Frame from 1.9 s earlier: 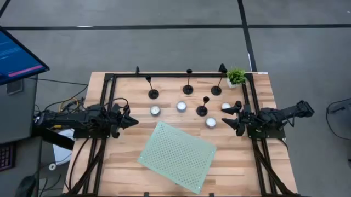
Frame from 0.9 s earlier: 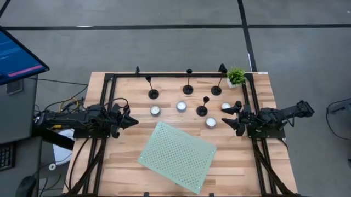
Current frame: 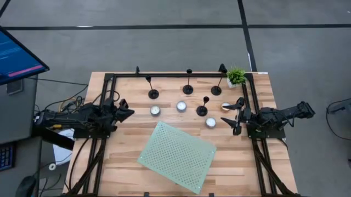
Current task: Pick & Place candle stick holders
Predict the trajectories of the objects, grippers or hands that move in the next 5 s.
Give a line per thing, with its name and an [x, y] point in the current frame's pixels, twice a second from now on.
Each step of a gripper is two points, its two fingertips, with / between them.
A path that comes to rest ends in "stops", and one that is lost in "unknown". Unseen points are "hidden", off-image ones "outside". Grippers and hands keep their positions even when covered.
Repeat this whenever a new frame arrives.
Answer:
black candlestick holder: [219, 84] [219, 84] [219, 84] [219, 84] [219, 84] [219, 84] [219, 84] [219, 84] [220, 83] [224, 75] [222, 78]
left gripper: [134, 111]/[134, 112] [131, 100]/[131, 101] stops
right gripper: [222, 107]/[220, 118] [223, 106]/[224, 113] [233, 95]/[233, 97] [240, 86]/[237, 88] [242, 79]/[236, 83] [234, 78]/[228, 83] [227, 77]/[220, 82] [223, 76]/[217, 79] [223, 76]/[219, 78] [228, 67]/[225, 69] [226, 66]/[225, 68]

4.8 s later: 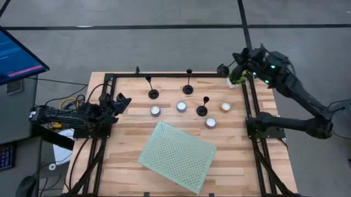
black candlestick holder: [230, 65] [210, 97] [203, 135] [198, 167] [199, 176] stops
right gripper: [234, 53]/[233, 55] [214, 86]/[214, 88] [205, 124]/[205, 126] [197, 157]/[197, 159] [195, 169]/[195, 170] [195, 170]/[195, 171] [193, 169]/[193, 171] stops

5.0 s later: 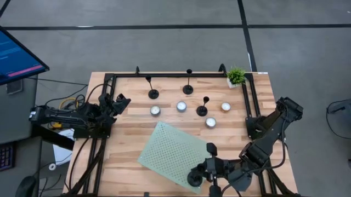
left gripper: [131, 99]/[131, 100] [131, 99]/[131, 100] [131, 99]/[131, 100] [131, 99]/[131, 100] [131, 100]/[131, 101] [130, 99]/[131, 100] [130, 98]/[130, 99] [130, 94]/[130, 95] [130, 93]/[131, 94] [138, 89]/[141, 91] [145, 83]/[150, 87]
right gripper: [191, 169]/[191, 171] [190, 168]/[193, 175] [190, 164]/[195, 179] [191, 164]/[196, 180] [198, 169]/[200, 187] [208, 169]/[207, 186] [217, 136]/[210, 149] [220, 98]/[212, 110] [213, 79]/[206, 90] [211, 69]/[205, 80] [216, 63]/[211, 74]

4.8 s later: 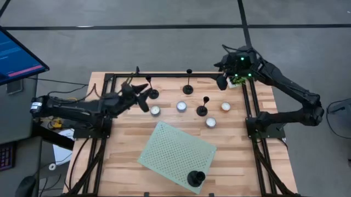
black candlestick holder: [152, 89] [152, 89] [152, 89] [152, 89] [152, 89] [153, 85] [158, 89] [168, 116] [174, 145] [176, 155] [177, 164]
left gripper: [148, 84]/[152, 88] [139, 82]/[147, 86] [142, 84]/[149, 90] [146, 85]/[152, 91] [151, 84]/[154, 88] [152, 80]/[154, 82] [156, 84]/[157, 85] [167, 110]/[167, 111] [176, 139]/[176, 141] [178, 149]/[178, 151] [180, 159]/[179, 161]
right gripper: [214, 65]/[209, 76] [220, 60]/[214, 70] [220, 60]/[214, 70] [220, 60]/[214, 70] [220, 60]/[214, 70] [220, 60]/[214, 70] [220, 60]/[214, 70] [220, 60]/[214, 70] [219, 61]/[213, 71] stops

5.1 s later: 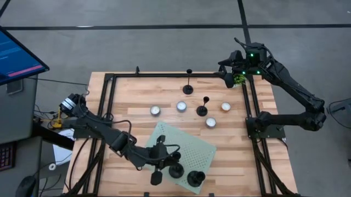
left gripper: [179, 160]/[178, 163] [179, 160]/[179, 162] [179, 160]/[179, 162] [179, 159]/[179, 163] [179, 157]/[179, 166] [178, 154]/[176, 165] [169, 136]/[169, 147] [160, 119]/[162, 129] [153, 104]/[157, 115] stops

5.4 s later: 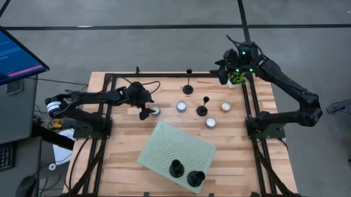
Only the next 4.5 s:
white candle in blue tin: [155, 111] [155, 111] [154, 111] [151, 111] [149, 109] [148, 105] [148, 106] [153, 122] [158, 138] [159, 152]
left gripper: [154, 102]/[156, 111] [157, 102]/[158, 112] [158, 104]/[158, 113] [155, 106]/[156, 115] [154, 103]/[155, 113] [153, 100]/[155, 109] [154, 100]/[156, 110] [161, 117]/[160, 128] [167, 132]/[164, 146] [168, 147]/[165, 160]
right gripper: [214, 63]/[209, 72] [219, 61]/[213, 68] [220, 60]/[214, 68] [220, 60]/[214, 68] [221, 60]/[214, 68] [221, 59]/[215, 67] [222, 59]/[215, 67] [220, 60]/[215, 68] stops

